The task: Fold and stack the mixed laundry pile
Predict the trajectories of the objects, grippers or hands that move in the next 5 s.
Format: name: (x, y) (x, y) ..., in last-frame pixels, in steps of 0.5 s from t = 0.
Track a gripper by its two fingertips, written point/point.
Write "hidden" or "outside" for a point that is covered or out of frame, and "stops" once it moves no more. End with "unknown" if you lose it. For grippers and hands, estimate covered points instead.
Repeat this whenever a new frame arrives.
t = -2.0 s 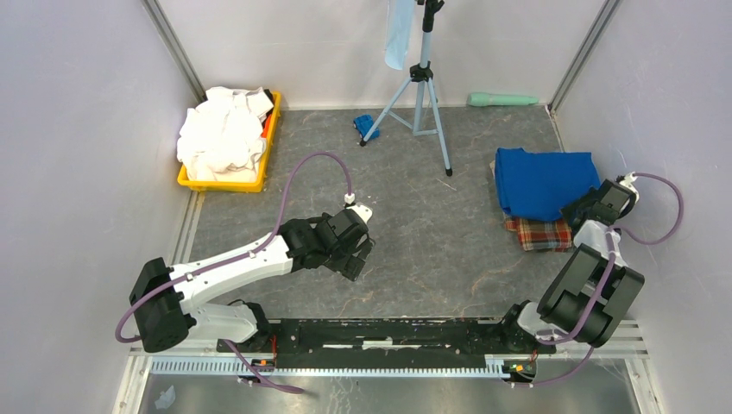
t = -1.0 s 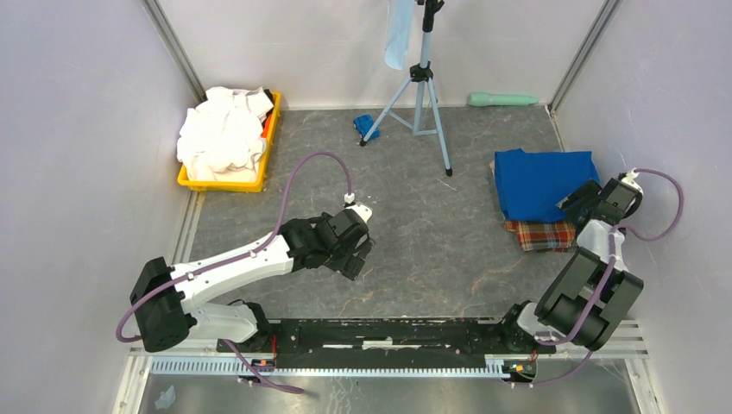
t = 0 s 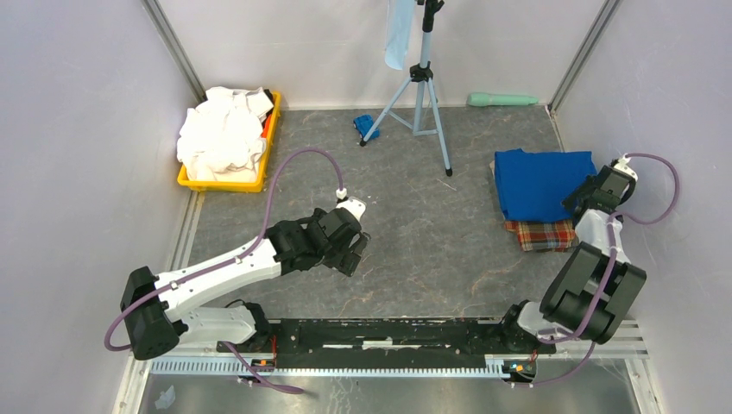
white long-sleeved shirt: (223, 135) (223, 135) (223, 135) (223, 135) (223, 135) (223, 135) (250, 126) (318, 216) (360, 260) (359, 256) (342, 255)
robot's left gripper: (323, 244)/(352, 261) (323, 244)/(352, 261) (309, 231)/(341, 243) (253, 174)/(285, 167) (244, 141)/(268, 135) (255, 151)/(255, 151) (264, 89)/(264, 89) (299, 137)/(299, 137) (352, 188)/(352, 188) (338, 187)/(338, 187) (298, 193)/(298, 193)
robot's right gripper: (571, 202)/(574, 204) (590, 212)/(592, 214) (519, 171)/(541, 178) (468, 200)/(492, 201) (463, 215)/(487, 214) (465, 216)/(488, 215) (466, 217)/(490, 216) (470, 211)/(494, 211) (460, 215)/(484, 214) (434, 232)/(453, 228) (407, 261)/(426, 247)

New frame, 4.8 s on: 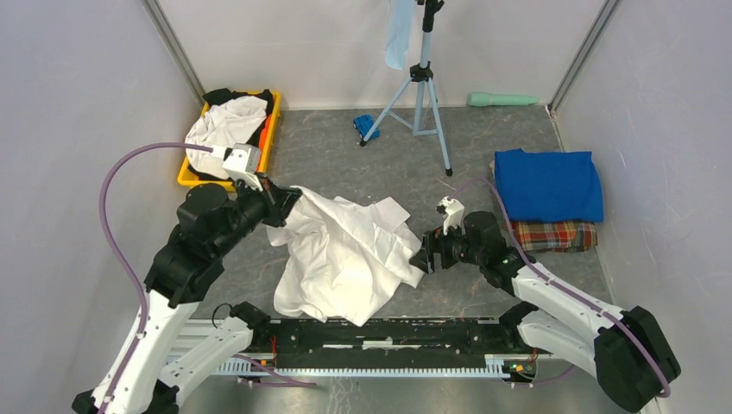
white long-sleeved shirt: (344, 255) (337, 254) (326, 251) (320, 250) (313, 250) (308, 250) (308, 250) (318, 228) (357, 106) (363, 160) (368, 208)
robot's left gripper: (302, 190)/(302, 190) (287, 193)/(287, 193) (248, 191)/(248, 191) (205, 199)/(205, 199) (203, 201)/(203, 201) (204, 200)/(204, 200) (205, 199)/(205, 199) (258, 148)/(258, 148) (268, 15)/(268, 15) (261, 199)/(288, 194) (246, 228)/(266, 214)
robot's right gripper: (410, 259)/(429, 248) (395, 266)/(411, 249) (390, 268)/(407, 247) (376, 265)/(387, 243) (375, 265)/(382, 247) (376, 269)/(381, 256) (381, 265)/(381, 265) (394, 177)/(394, 177) (474, 31)/(474, 31) (467, 215)/(467, 215) (454, 223)/(470, 221)

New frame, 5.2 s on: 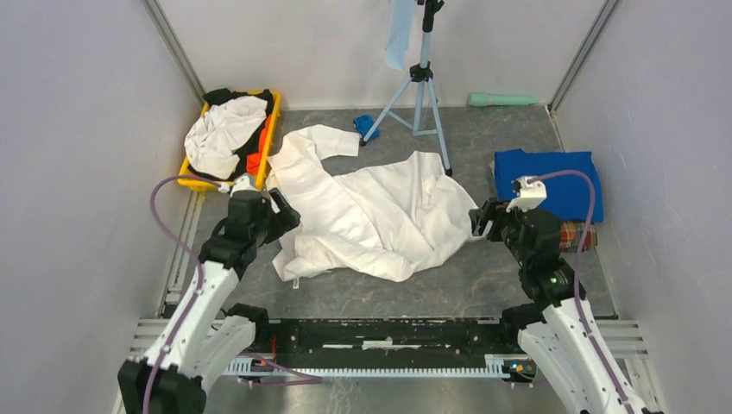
white long-sleeved shirt: (369, 208) (375, 209) (375, 210) (376, 211) (376, 216) (374, 223) (375, 225) stops
robot's left gripper: (273, 228)/(297, 214) (280, 196)/(298, 184) (294, 195)/(306, 187) (310, 187)/(310, 187) (376, 258)/(376, 258) (370, 268)/(389, 281) (307, 217)/(330, 214) (299, 216)/(317, 212) (287, 207)/(306, 202) (288, 210)/(310, 206) (294, 233)/(315, 232)
robot's right gripper: (471, 210)/(494, 210) (487, 215)/(515, 219) (484, 220)/(512, 222) (482, 222)/(510, 224) (486, 207)/(515, 210) (465, 194)/(491, 197) (420, 195)/(444, 192) (439, 229)/(463, 228) (434, 240)/(459, 239) (433, 191)/(456, 190) (442, 184)/(459, 184)

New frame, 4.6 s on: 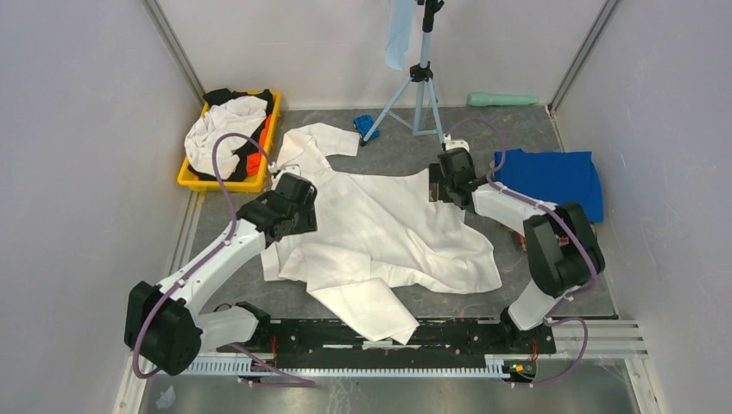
white long-sleeved shirt: (375, 230) (376, 230) (376, 230) (376, 230) (383, 229) (392, 229) stops
robot's left gripper: (289, 225)/(311, 223) (294, 235)/(316, 234) (294, 239)/(315, 238) (294, 241)/(314, 240) (295, 241)/(314, 240) (291, 240)/(312, 238) (284, 254)/(310, 248) (300, 289)/(325, 286) (331, 285)/(331, 285) (335, 238)/(335, 238) (337, 266)/(337, 266)
robot's right gripper: (437, 192)/(459, 191) (444, 179)/(460, 180) (441, 181)/(450, 182) (436, 185)/(436, 185) (469, 173)/(469, 173) (486, 161)/(486, 161) (471, 161)/(491, 163) (451, 221)/(472, 218) (451, 234)/(472, 232) (444, 248)/(463, 247) (438, 261)/(454, 258)

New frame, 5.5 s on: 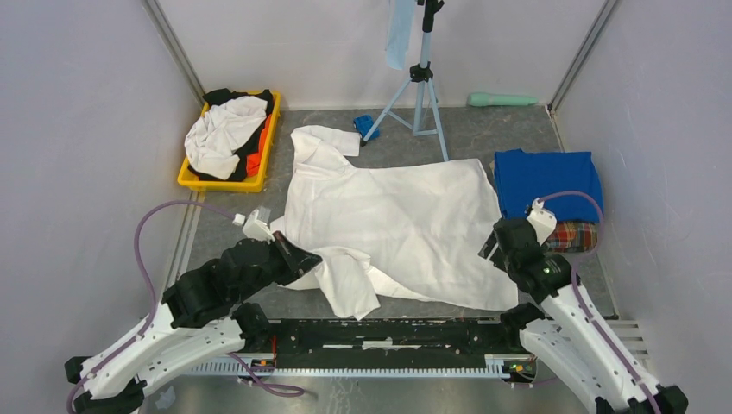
white long-sleeved shirt: (393, 226) (388, 220) (384, 219) stops
robot's left gripper: (321, 257)/(321, 257) (298, 214)/(298, 214) (287, 210)/(287, 210) (300, 209)/(300, 209) (291, 198)/(322, 188) (272, 268)/(293, 254) (275, 286)/(288, 273) (276, 292)/(289, 280) (288, 277)/(288, 277) (279, 268)/(279, 268) (257, 259)/(279, 235)
robot's right gripper: (487, 248)/(512, 261) (499, 246)/(526, 260) (491, 250)/(515, 263) (458, 249)/(478, 252) (446, 248)/(466, 246) (453, 257)/(475, 258) (485, 271)/(507, 283) (492, 272)/(503, 278) (496, 271)/(496, 271) (496, 271)/(496, 271) (461, 259)/(487, 265)

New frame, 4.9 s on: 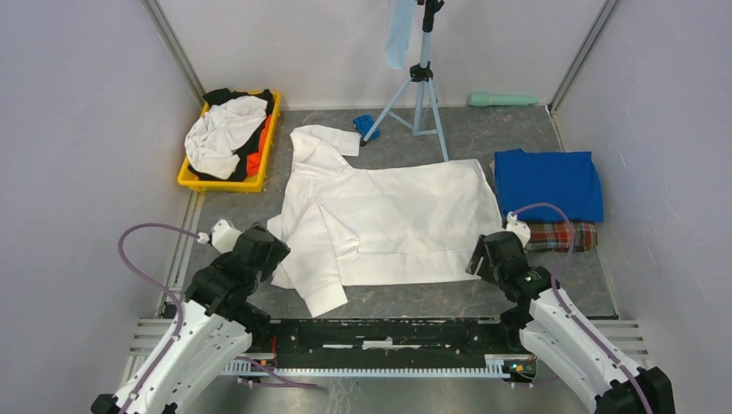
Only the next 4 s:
white long-sleeved shirt: (382, 222) (368, 221) (367, 221) (367, 221) (369, 221) (375, 221) (379, 222) stops
robot's left gripper: (261, 269)/(283, 245) (230, 231)/(263, 215) (227, 235)/(261, 222) stops
robot's right gripper: (470, 263)/(494, 271) (386, 256)/(409, 242) (331, 282)/(352, 261) (394, 231)/(415, 220) (432, 231)/(432, 231) (481, 249)/(486, 249) (481, 235)/(509, 241) (426, 250)/(438, 245) (311, 303)/(322, 284)

